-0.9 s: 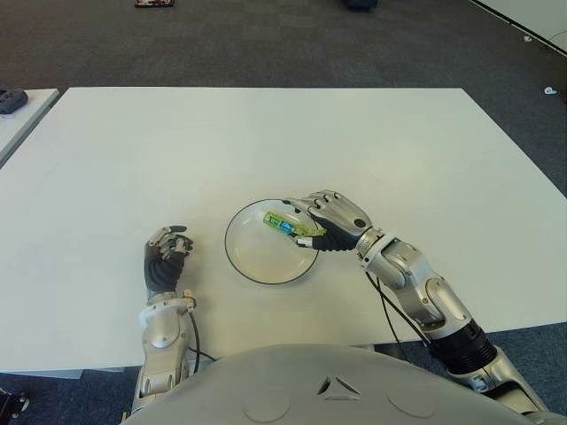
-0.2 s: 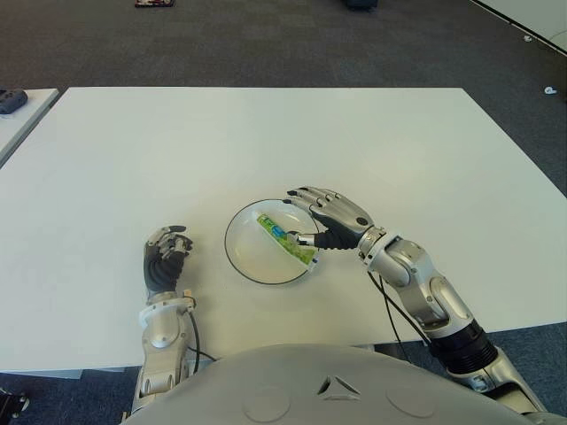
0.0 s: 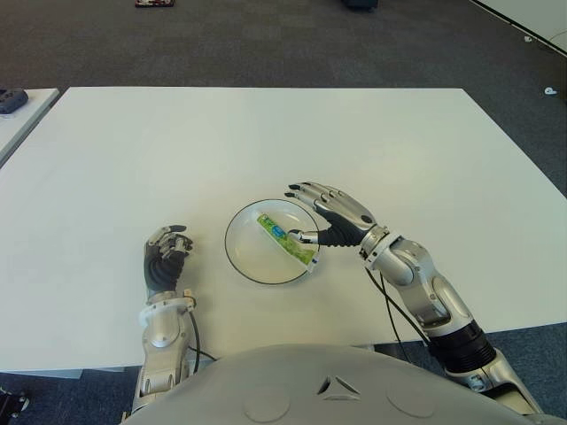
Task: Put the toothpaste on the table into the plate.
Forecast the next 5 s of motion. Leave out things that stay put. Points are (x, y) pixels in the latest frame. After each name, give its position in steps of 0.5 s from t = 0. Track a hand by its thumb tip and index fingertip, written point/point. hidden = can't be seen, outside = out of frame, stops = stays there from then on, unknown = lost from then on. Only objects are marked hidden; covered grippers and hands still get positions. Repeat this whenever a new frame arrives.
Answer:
left robot hand: (190, 241)/(186, 228) (191, 239)/(187, 226) (192, 236)/(188, 224) (194, 234)/(190, 222) (197, 233)/(194, 220) (198, 231)/(196, 219) (200, 232)/(197, 219) (202, 231)/(200, 219) (206, 230)/(204, 217) stops
right robot hand: (289, 232)/(284, 194) (309, 213)/(313, 166) (346, 182)/(347, 161) (368, 188)/(360, 173) (362, 197)/(352, 186) (353, 205)/(343, 197) (347, 210)/(337, 202) (344, 213)/(334, 205) stops

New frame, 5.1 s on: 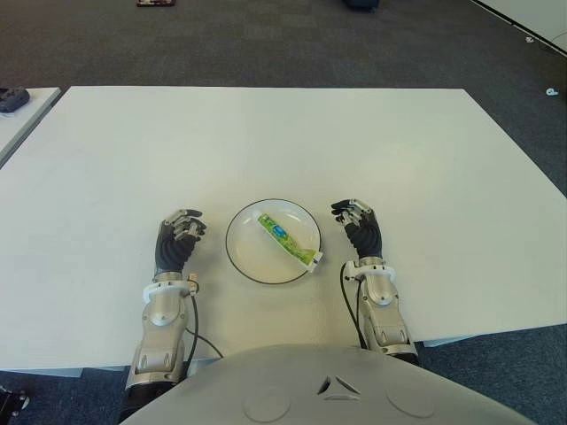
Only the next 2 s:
left robot hand: (204, 226)/(202, 213) (208, 218)/(206, 205) (211, 217)/(209, 205) stops
right robot hand: (342, 214)/(331, 206) (343, 208)/(333, 200) (350, 203)/(340, 195) (354, 197)/(345, 189) (354, 196)/(345, 187)

